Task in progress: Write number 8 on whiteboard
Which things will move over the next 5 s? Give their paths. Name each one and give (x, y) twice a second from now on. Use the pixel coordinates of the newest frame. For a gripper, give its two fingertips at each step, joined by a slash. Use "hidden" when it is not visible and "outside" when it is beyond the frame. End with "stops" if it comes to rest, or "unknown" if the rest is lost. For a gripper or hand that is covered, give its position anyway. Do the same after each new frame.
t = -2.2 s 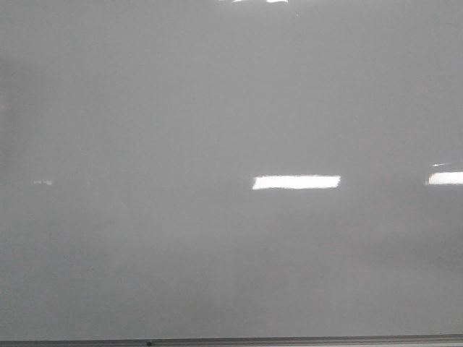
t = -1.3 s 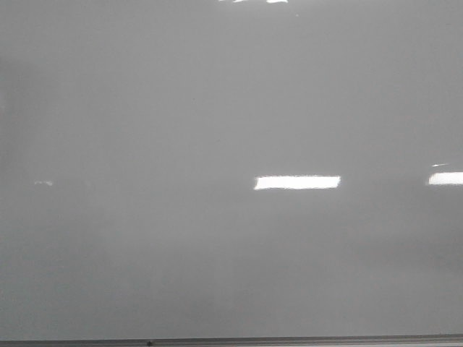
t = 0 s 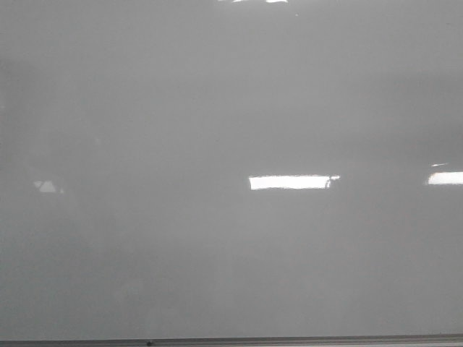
white marker with taped red magnet: hidden hidden hidden hidden hidden hidden (43, 27) (33, 7) (29, 2) (34, 2) (233, 32)
robot's left gripper: outside outside outside outside/(2, 152) outside/(9, 155) outside (49, 129)/(54, 134) (47, 64)/(44, 71) (47, 64)/(44, 72) (47, 63)/(44, 72) outside
robot's right gripper: outside outside outside outside outside outside outside outside outside outside (244, 18)/(257, 18)

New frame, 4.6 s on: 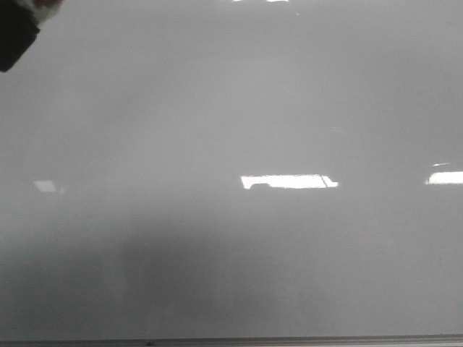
white marker with taped red magnet: (36, 2) (290, 40) (331, 6) (238, 2) (193, 24) (193, 56) (230, 94) (206, 104) (190, 53) (172, 9) (146, 9)
robot's left gripper: (53, 51)/(51, 66) outside outside outside outside stops
robot's right gripper: outside (287, 4)/(302, 4) outside outside outside (194, 32)/(208, 34) (258, 60)/(271, 62) (190, 102)/(204, 102) (181, 19)/(195, 21) outside outside

